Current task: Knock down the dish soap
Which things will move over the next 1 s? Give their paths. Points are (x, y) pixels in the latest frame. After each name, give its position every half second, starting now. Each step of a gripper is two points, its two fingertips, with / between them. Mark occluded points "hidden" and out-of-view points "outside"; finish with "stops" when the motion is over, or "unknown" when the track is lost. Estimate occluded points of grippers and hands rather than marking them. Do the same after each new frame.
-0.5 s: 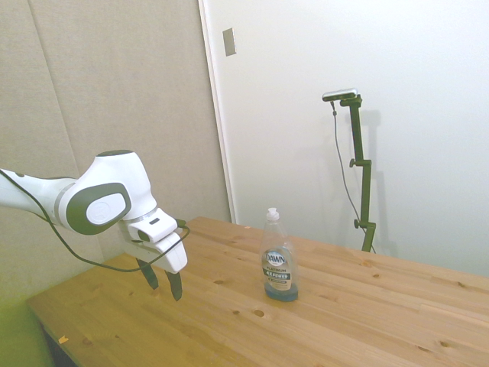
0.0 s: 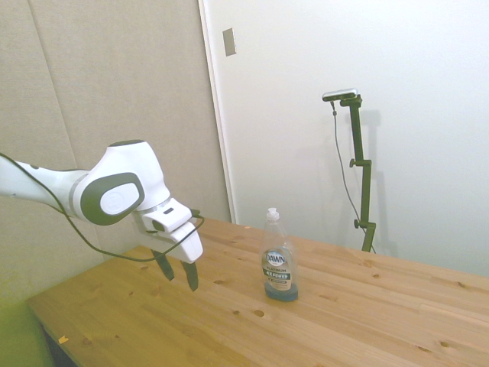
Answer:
gripper: (194, 285)/(173, 275) (242, 273)/(224, 266) (264, 264)/(255, 261)

